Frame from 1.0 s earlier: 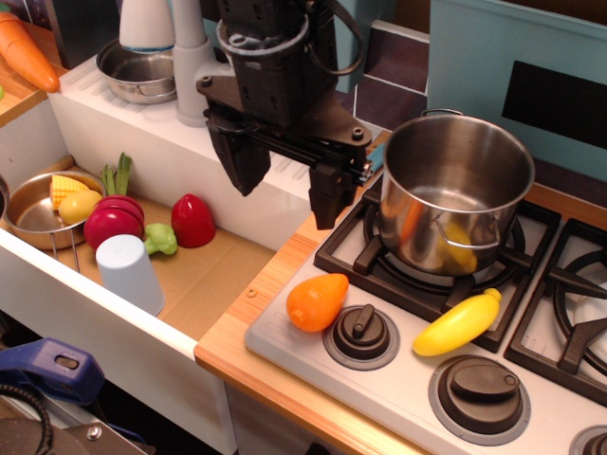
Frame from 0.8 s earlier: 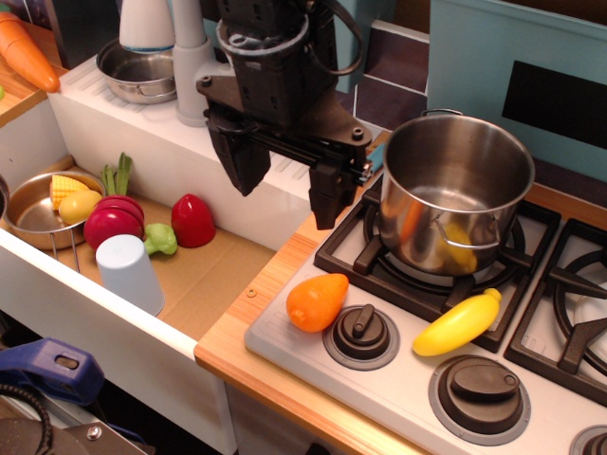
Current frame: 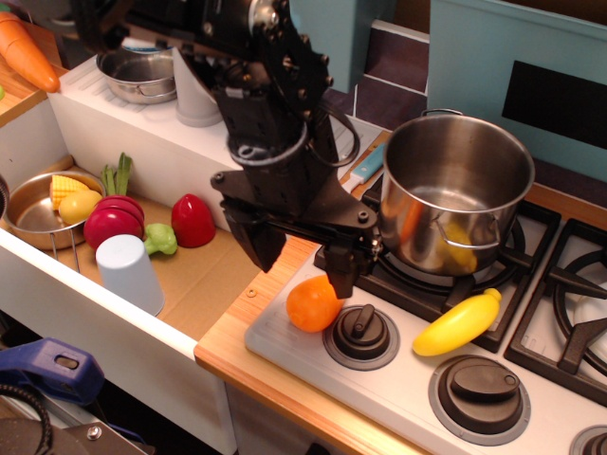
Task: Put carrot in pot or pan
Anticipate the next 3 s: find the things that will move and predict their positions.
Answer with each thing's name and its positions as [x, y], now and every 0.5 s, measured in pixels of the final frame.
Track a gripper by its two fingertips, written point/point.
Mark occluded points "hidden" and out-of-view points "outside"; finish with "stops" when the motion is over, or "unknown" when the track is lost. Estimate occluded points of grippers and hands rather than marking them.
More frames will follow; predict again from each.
orange toy carrot: [317, 301] [317, 301] [304, 297] [302, 284] [323, 243] [392, 217] [460, 191]
black robot gripper: [267, 271]/[343, 297] [280, 296]/[356, 320] [279, 307]/[333, 321] [276, 296]/[331, 311] [290, 240]/[352, 262] [345, 179]/[415, 205] [401, 118]/[478, 149]

